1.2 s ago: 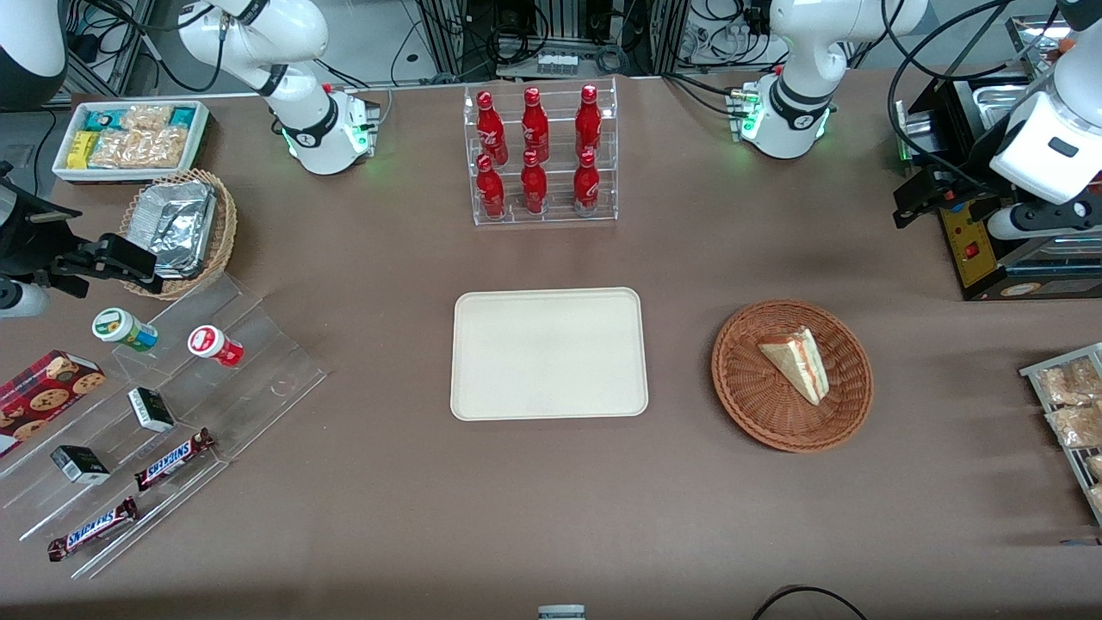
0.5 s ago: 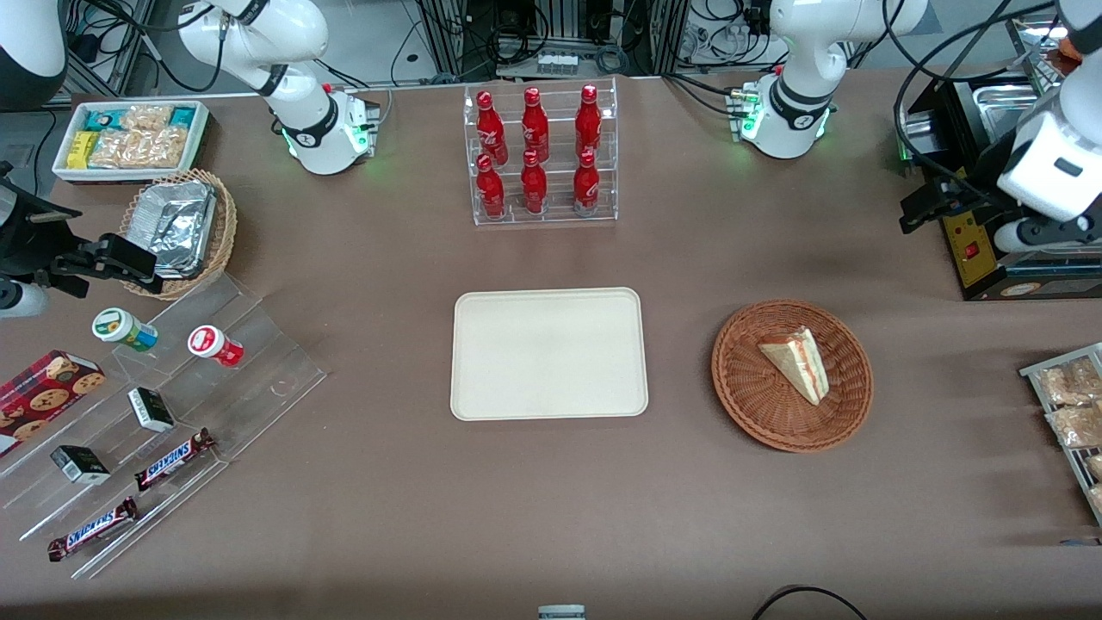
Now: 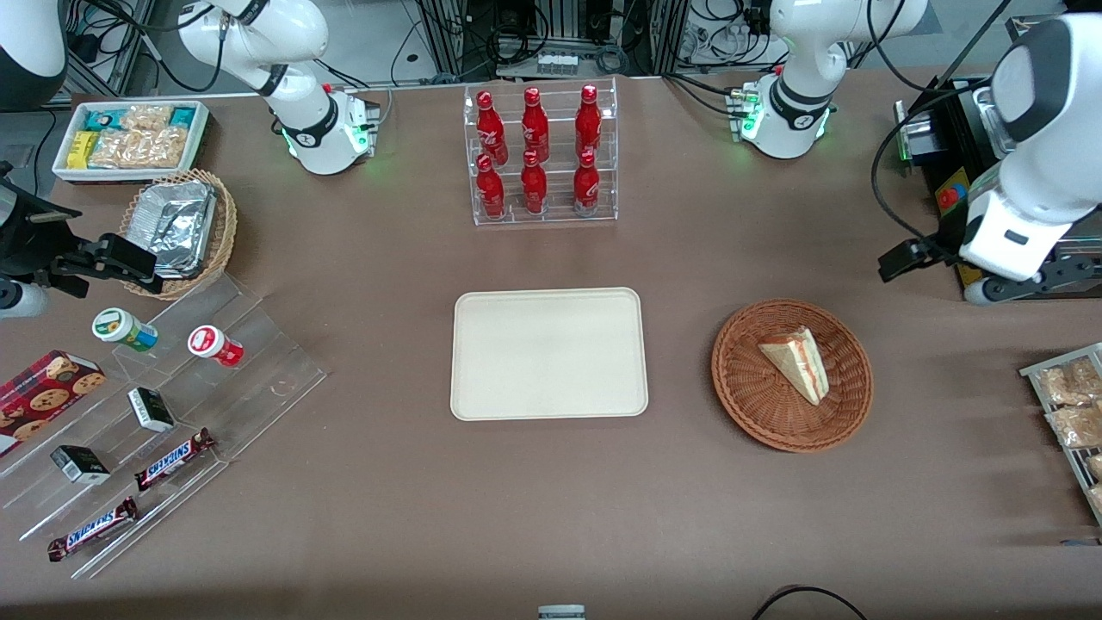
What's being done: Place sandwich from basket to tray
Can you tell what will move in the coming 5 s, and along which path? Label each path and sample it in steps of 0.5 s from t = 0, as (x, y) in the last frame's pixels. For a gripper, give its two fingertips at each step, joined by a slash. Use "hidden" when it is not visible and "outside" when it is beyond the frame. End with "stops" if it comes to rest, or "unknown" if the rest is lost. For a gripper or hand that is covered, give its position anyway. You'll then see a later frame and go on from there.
triangular sandwich: (796, 363) (796, 363) (796, 363) (796, 363) (796, 363) (796, 363) (796, 363) (796, 363) (793, 366) (733, 361) (680, 354)
gripper: (886, 276)/(944, 259) (857, 312)/(903, 288) (832, 330)/(872, 301) (807, 343)/(846, 315) (794, 356)/(831, 329) (787, 361)/(822, 335) (794, 353)/(804, 344) (797, 352)/(804, 347) (800, 350)/(807, 347) (729, 334)/(737, 332) (676, 322)/(683, 321)

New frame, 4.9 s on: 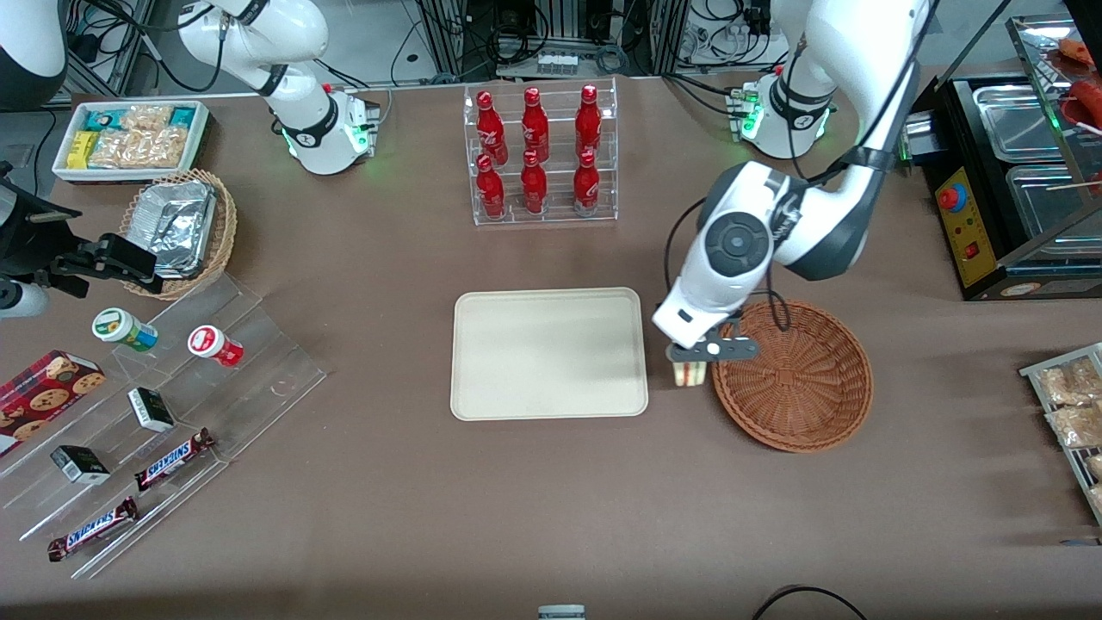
triangular sandwich: (691, 355) (643, 352) (610, 349) (597, 347) (591, 345) (589, 344) hidden hidden (589, 344) stops
gripper: (689, 323)/(697, 323) (638, 325)/(646, 325) (612, 329)/(619, 329) (596, 327)/(603, 327) (591, 327)/(598, 327) (578, 328)/(612, 329) (570, 333)/(617, 333) (574, 353)/(624, 351) (633, 374)/(687, 365) (722, 385)/(779, 369) (805, 351)/(868, 339)

